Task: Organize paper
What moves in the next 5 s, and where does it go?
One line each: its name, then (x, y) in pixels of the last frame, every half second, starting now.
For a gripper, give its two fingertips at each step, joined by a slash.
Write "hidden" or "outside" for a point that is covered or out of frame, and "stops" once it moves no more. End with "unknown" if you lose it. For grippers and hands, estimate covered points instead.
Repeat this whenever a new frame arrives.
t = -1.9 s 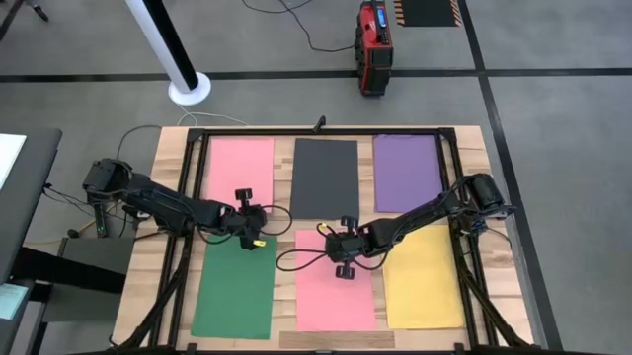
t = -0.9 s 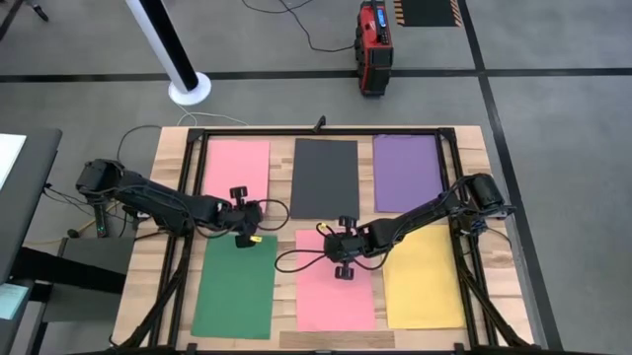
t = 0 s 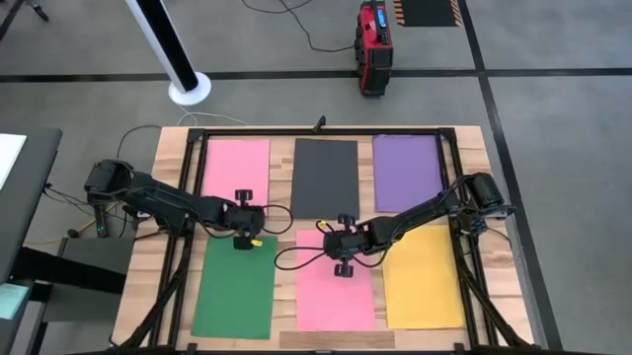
pink paper sheet: (235, 177) (235, 177) (236, 177) (238, 177) (239, 178) (242, 178) stops
right gripper: (327, 248)/(327, 245) (327, 248)/(327, 245) (326, 248)/(326, 245) (318, 243)/(318, 238) (293, 222)/(293, 213) (277, 218)/(279, 207) (268, 213)/(272, 202) stops

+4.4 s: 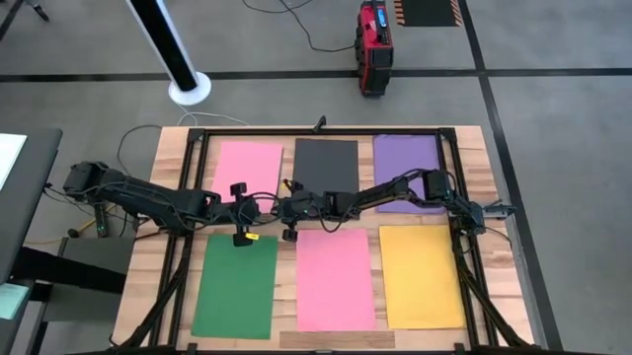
green paper sheet: hidden hidden hidden hidden hidden hidden (251, 180) (249, 182) (241, 219) (244, 242) (247, 264)
left gripper: (251, 211)/(251, 207) (251, 211)/(251, 207) (251, 211)/(251, 207) (252, 211)/(252, 207) (252, 211)/(252, 207) (254, 208)/(254, 204) (255, 202)/(255, 199) (249, 198)/(249, 195) (244, 252)/(244, 249) (251, 278)/(251, 275) (258, 304)/(258, 301)
right gripper: (269, 212)/(275, 200) (267, 211)/(272, 200) (266, 210)/(269, 200) (265, 209)/(267, 200) (261, 212)/(262, 208) (260, 205)/(260, 201) (259, 201)/(259, 197) stops

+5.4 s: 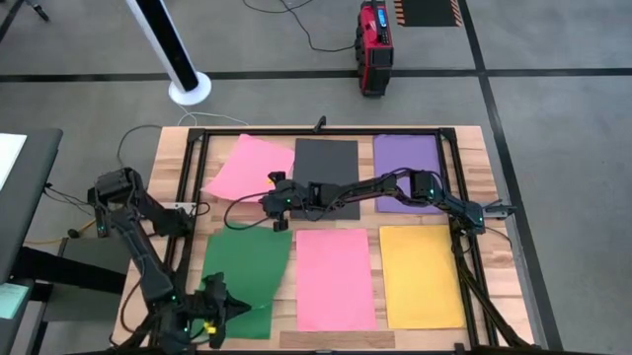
pink paper sheet: (251, 171) (247, 173) (246, 174) (245, 174) (245, 175) (256, 187) (268, 200) (279, 212) (302, 238) (320, 260) (331, 280)
left gripper: (251, 309)/(251, 306) (252, 318)/(252, 316) (250, 316)/(250, 314) (249, 313)/(248, 310) (247, 309)/(246, 306) (242, 297)/(241, 295) (237, 286)/(237, 283) (232, 274)/(232, 272) stops
right gripper: (258, 202)/(258, 199) (259, 205)/(259, 202) (259, 206)/(259, 203) (259, 207)/(259, 204) (260, 207)/(260, 204) (275, 201)/(275, 198) (290, 195)/(290, 192) (305, 189)/(305, 186) (330, 222)/(330, 219) (340, 256)/(340, 253) (346, 282)/(346, 279)

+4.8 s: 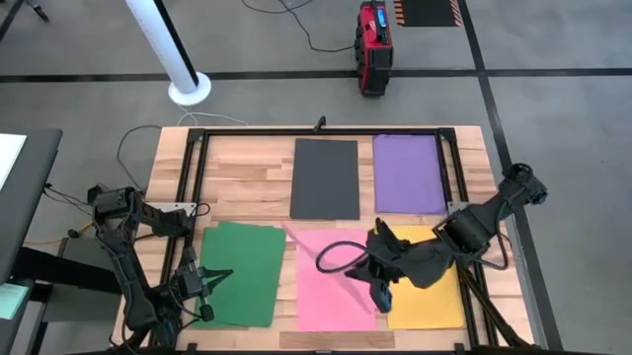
pink paper sheet: (330, 270) (333, 295) (320, 307) (313, 317) (308, 322) (321, 305) (330, 287) (334, 281) stops
right gripper: (345, 275)/(345, 272) (348, 292)/(348, 289) (336, 308)/(336, 305) (328, 316)/(328, 313) (332, 302)/(332, 299) (349, 295)/(348, 292) (348, 282)/(347, 279) (347, 274)/(346, 271) (348, 269)/(347, 266) stops

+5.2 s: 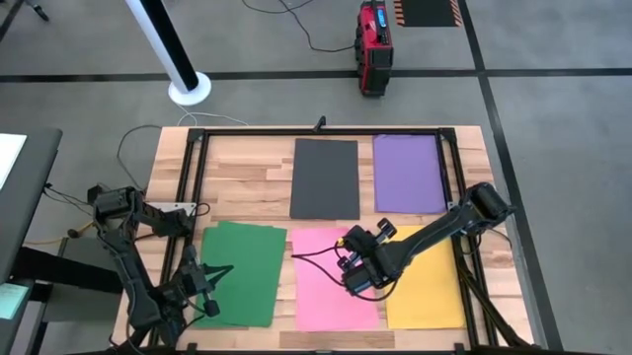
left gripper: (234, 267)/(233, 265) (235, 266)/(235, 264) (236, 265)/(236, 263) (237, 265)/(237, 263) (237, 265)/(237, 263) (240, 266)/(240, 264) (256, 263)/(255, 261) (265, 251)/(263, 249) (273, 248)/(271, 245) (281, 245)/(280, 242) (286, 242)/(285, 238)
right gripper: (343, 268)/(342, 265) (342, 265)/(341, 262) (341, 265)/(340, 262) (342, 267)/(341, 264) (343, 270)/(342, 267) (345, 273)/(343, 268) (350, 275)/(345, 264) (360, 272)/(355, 261) (366, 270)/(360, 259) (371, 268)/(365, 257) (374, 265)/(368, 254)

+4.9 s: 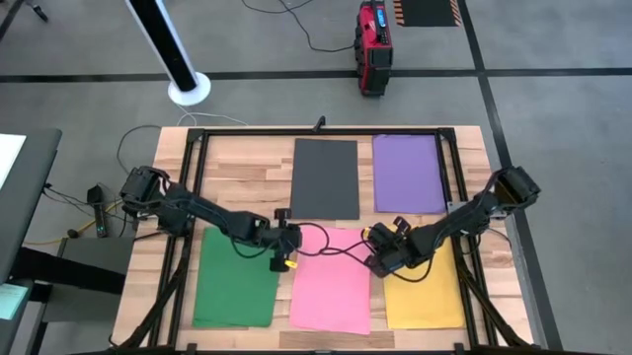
left gripper: (286, 243)/(285, 239) (285, 242)/(284, 238) (285, 242)/(284, 238) (283, 242)/(282, 238) (280, 243)/(278, 240) (277, 249)/(274, 246) (275, 258)/(272, 255) (275, 260)/(273, 257) (278, 252)/(277, 249) (273, 227)/(273, 224) (248, 201)/(248, 198)
right gripper: (374, 265)/(368, 254) (372, 263)/(367, 252) (372, 263)/(367, 252) (372, 264)/(367, 253) (371, 264)/(366, 253) (372, 264)/(367, 254) (373, 264)/(368, 255) (371, 260)/(367, 253) (365, 250)/(364, 245) (374, 216)/(374, 213) (403, 190)/(403, 187)

